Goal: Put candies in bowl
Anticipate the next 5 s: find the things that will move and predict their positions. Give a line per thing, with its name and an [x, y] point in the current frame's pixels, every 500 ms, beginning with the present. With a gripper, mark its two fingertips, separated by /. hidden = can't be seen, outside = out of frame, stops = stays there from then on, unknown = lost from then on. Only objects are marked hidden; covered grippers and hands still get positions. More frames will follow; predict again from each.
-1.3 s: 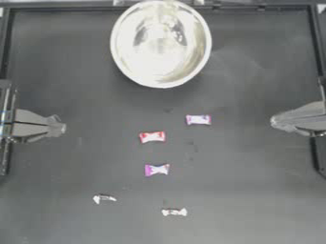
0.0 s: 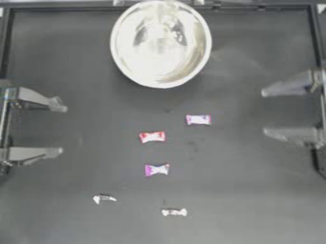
purple and white wrapped candy: [198, 120] [198, 120] [198, 120] [198, 120] [198, 120] [198, 120] [198, 120] [198, 122] [199, 116] [182, 76] [170, 47]
left gripper: [67, 110]/[62, 150] [70, 111]/[66, 151] [73, 112]/[70, 151] [77, 113]/[73, 151] stops
right gripper: [262, 93]/[264, 131] [243, 94]/[245, 129] [225, 95]/[227, 128] [207, 95]/[208, 126] [197, 103]/[199, 131] [194, 110]/[196, 135] [194, 112]/[196, 135] [196, 118]/[197, 127] [196, 113]/[197, 119] [180, 73]/[180, 78] [169, 44]/[168, 49]

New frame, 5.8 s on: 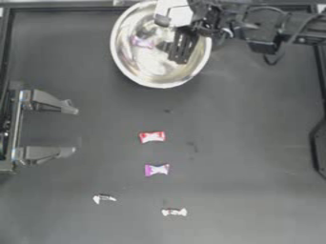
left gripper: [78, 112]/[76, 149] [78, 112]/[76, 149] [76, 112]/[74, 150] [75, 114]/[72, 151] [87, 134]/[85, 171] [100, 155]/[97, 191] [105, 168]/[102, 202] [106, 176]/[102, 207] [107, 185]/[103, 211] [106, 191]/[103, 206] [105, 193]/[104, 198]
right gripper: [163, 20]/[155, 46] [168, 35]/[162, 66] [213, 64]/[211, 98] [256, 92]/[257, 128] [259, 94]/[261, 129] [262, 95]/[264, 130] [263, 96]/[266, 131] [263, 98]/[266, 133] stops

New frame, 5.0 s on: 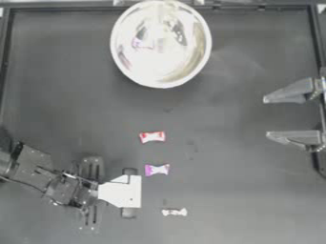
brown and white twist-wrapped candy: hidden hidden [140, 62] [149, 39] [158, 41] [169, 52] [173, 57] stops
left gripper: [104, 196]/[103, 201] [115, 161]/[115, 165] [135, 82]/[135, 87] [149, 37]/[151, 42] [150, 27]/[155, 39] [148, 18]/[156, 44] [131, 38]/[138, 71] [105, 74]/[108, 111] [96, 91]/[97, 129] [96, 95]/[98, 133] [96, 97]/[97, 134]
right gripper: [263, 100]/[266, 134] [263, 100]/[266, 134] [263, 100]/[266, 134] [263, 100]/[266, 134] [263, 99]/[266, 134] [263, 100]/[265, 134] [262, 99]/[265, 133] [261, 99]/[264, 132] [239, 94]/[240, 126] [205, 93]/[205, 124] [172, 98]/[174, 130]

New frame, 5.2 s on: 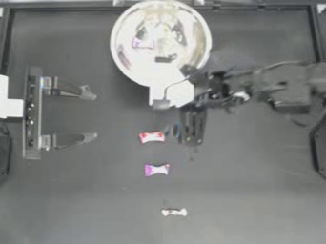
red and white wrapped candy: [152, 137] [152, 137] [152, 137] [152, 137] [152, 137] [153, 138] [151, 138] [150, 113] [161, 64] [161, 41] [152, 49]
left gripper: [96, 97]/[97, 135] [94, 99]/[95, 136] [92, 102]/[92, 138] [89, 104]/[90, 140] [89, 104]/[90, 140] [89, 104]/[90, 140] [88, 104]/[89, 139] stops
right gripper: [162, 100]/[164, 132] [157, 107]/[159, 137] [152, 114]/[154, 143] [146, 121]/[149, 148] [148, 127]/[150, 148] [150, 133]/[151, 145] [149, 134]/[150, 141] [150, 110]/[150, 116] [159, 61]/[158, 67] [161, 36]/[158, 45] [159, 30]/[154, 47]

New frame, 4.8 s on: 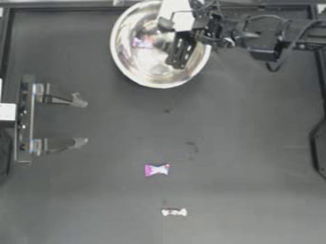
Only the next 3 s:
red and white wrapped candy: [155, 41] [146, 60] [144, 64] stops
left gripper: [87, 104]/[88, 140] [87, 106]/[87, 141] [87, 107]/[87, 142] [87, 107]/[87, 143] [100, 111]/[101, 146] [124, 129]/[123, 162] [148, 150]/[146, 182]
right gripper: [157, 35]/[154, 45] [163, 22]/[154, 48] [179, 45]/[171, 79] [211, 81]/[209, 117] [241, 93]/[242, 130] [254, 94]/[256, 131] [263, 95]/[265, 132]

